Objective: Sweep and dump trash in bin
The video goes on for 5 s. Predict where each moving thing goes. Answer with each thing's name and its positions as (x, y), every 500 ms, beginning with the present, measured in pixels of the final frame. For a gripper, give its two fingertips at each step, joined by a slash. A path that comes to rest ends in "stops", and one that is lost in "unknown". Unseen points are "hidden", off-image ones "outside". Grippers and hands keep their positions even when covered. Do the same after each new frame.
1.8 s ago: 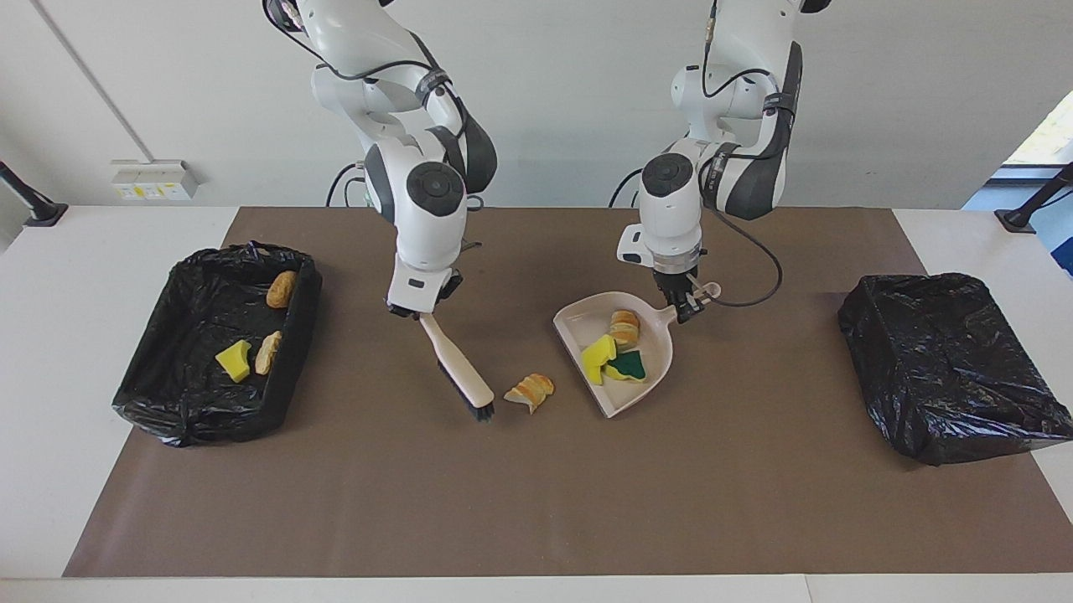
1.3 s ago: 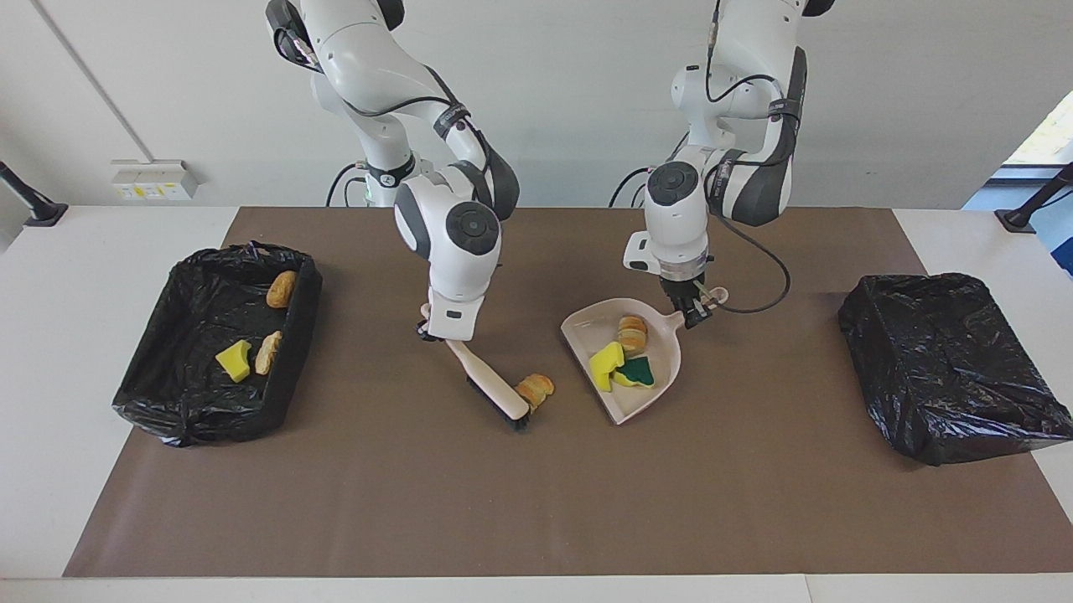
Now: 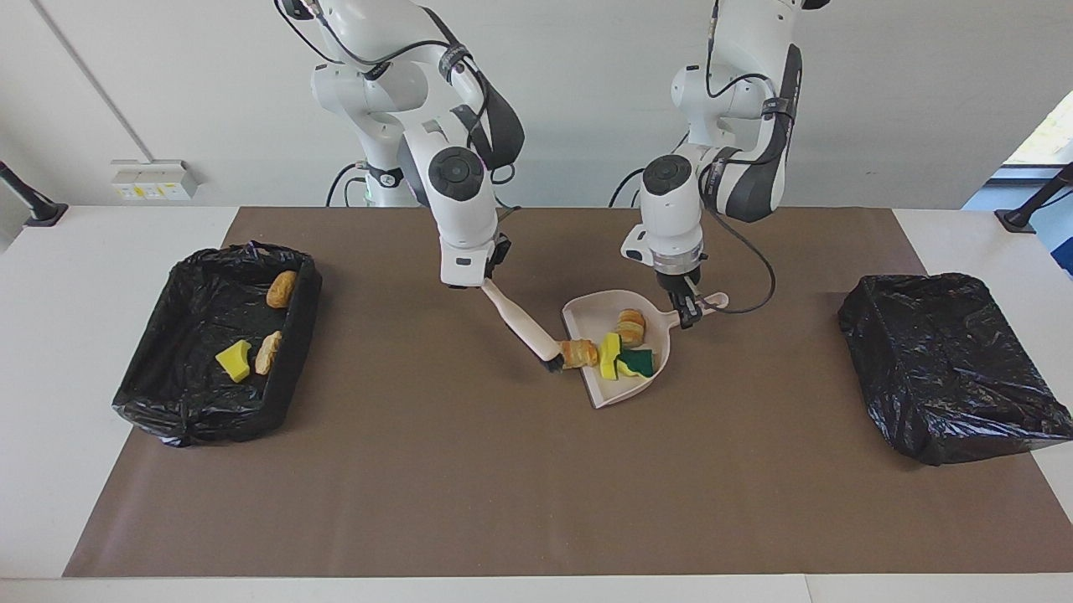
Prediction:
beige hand brush: (521, 323) (535, 323) (553, 300) (520, 292) (519, 308) (544, 307) (581, 296) (596, 291) (569, 271) (540, 256) (523, 245)
pink dustpan: (622, 343) (622, 340) (629, 337) (638, 337) (646, 335) (649, 336) (654, 338) (647, 335) (650, 330) (718, 337) (797, 337)
small croissant: (578, 353) (583, 349) (588, 341) (584, 339) (579, 337) (578, 334) (601, 329) (625, 310) (630, 307) (690, 313) (764, 313)
striped bread roll: (630, 327) (630, 325) (639, 322) (649, 326) (658, 325) (660, 326) (662, 326) (656, 322) (660, 322) (723, 325) (798, 321)
yellow and green sponge: (609, 355) (607, 352) (613, 347) (619, 347) (626, 344) (628, 345) (633, 346) (627, 332) (624, 332) (697, 338) (784, 338)
green-topped yellow sponge: (634, 363) (632, 362) (636, 359) (641, 361) (648, 359) (652, 360) (657, 360) (646, 357) (649, 355) (722, 363) (810, 364)
robot's left gripper: (682, 314)/(688, 326) (684, 315)/(689, 327) (691, 318)/(695, 329) (702, 327)/(704, 339) (716, 330)/(717, 342) (712, 329)/(713, 341) (718, 324)/(720, 337) (709, 323)/(711, 335) (713, 328)/(714, 340) (747, 334)/(750, 346) (859, 321)/(868, 333)
robot's right gripper: (476, 285)/(486, 277) (509, 275)/(519, 268) (523, 253)/(534, 247) (487, 242)/(498, 238) (492, 264)/(503, 260) (515, 265)/(526, 261) (560, 251)/(570, 246) (577, 244)/(588, 239) (550, 222)/(562, 218) (509, 194)/(520, 193) (512, 198)/(523, 198)

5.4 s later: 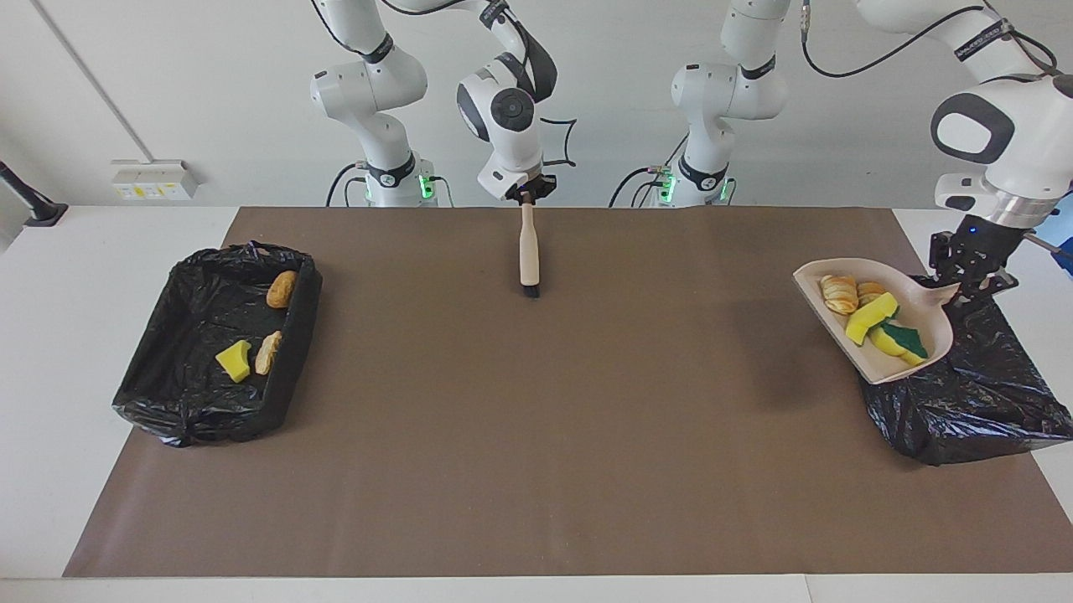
pink dustpan: (878, 317) (971, 298) (1019, 302) (1020, 329) (1038, 325) (1056, 305) (1007, 314) (917, 344) (743, 399) (679, 409) (627, 404)
small croissant: (838, 293) (926, 273) (974, 276) (970, 304) (947, 308) (926, 311) hidden hidden (915, 313) stops
striped bread roll: (870, 298) (958, 280) (1011, 280) (1014, 313) (993, 330) (973, 339) hidden hidden (966, 340) stops
yellow and green sponge: (870, 317) (966, 298) (1009, 303) (990, 338) (954, 349) (938, 354) hidden hidden (937, 355) stops
green-topped yellow sponge: (899, 342) (996, 323) (1043, 324) (1031, 357) (1011, 369) (1005, 377) stops
robot's left gripper: (939, 294)/(953, 306) (1030, 268)/(1047, 279) outside outside outside outside outside (968, 307)/(980, 323) (796, 340)/(811, 352) (682, 343)/(697, 350) (598, 333)/(614, 334)
robot's right gripper: (521, 203)/(532, 202) (525, 205)/(535, 205) (528, 211)/(539, 211) (533, 213)/(543, 212) (530, 214)/(554, 212) (527, 217)/(566, 213) (495, 250)/(537, 247) (452, 273)/(499, 272) (360, 283)/(410, 288) (252, 228)/(308, 234) (245, 214)/(303, 217)

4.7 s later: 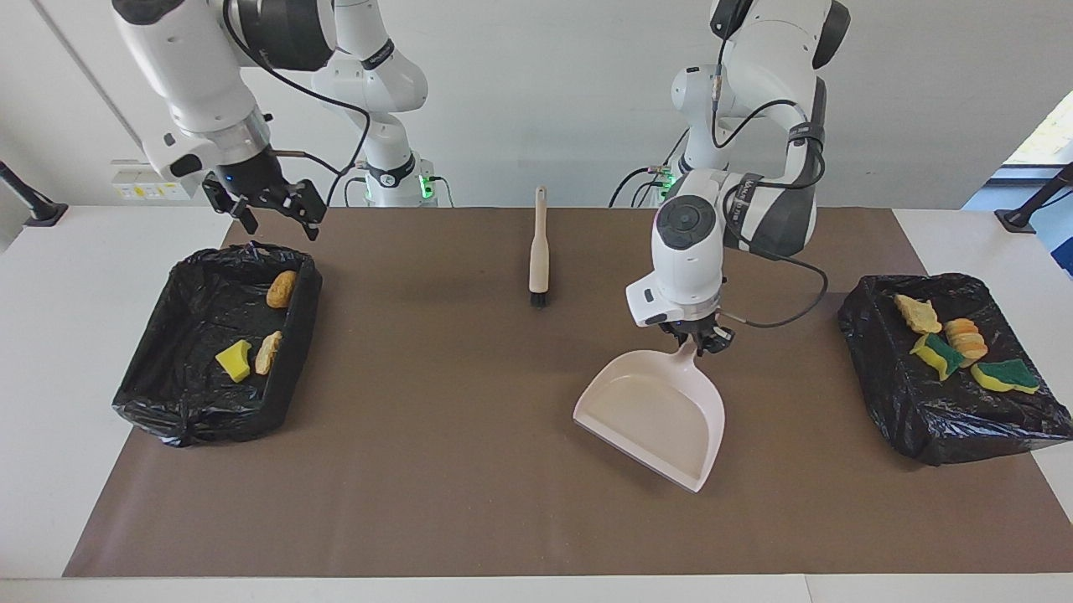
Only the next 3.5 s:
pink dustpan: (655, 412) (610, 399) (575, 414) (556, 413) (545, 412) stops
robot's left gripper: (652, 337)/(668, 342) (572, 342)/(588, 342) (549, 352)/(564, 350) (540, 352)/(556, 351) (536, 349)/(560, 350) (598, 343)/(649, 339) (699, 323)/(754, 321) (807, 272)/(867, 276)
robot's right gripper: (236, 216)/(294, 220) (244, 214)/(302, 217) (238, 190)/(297, 193) stops

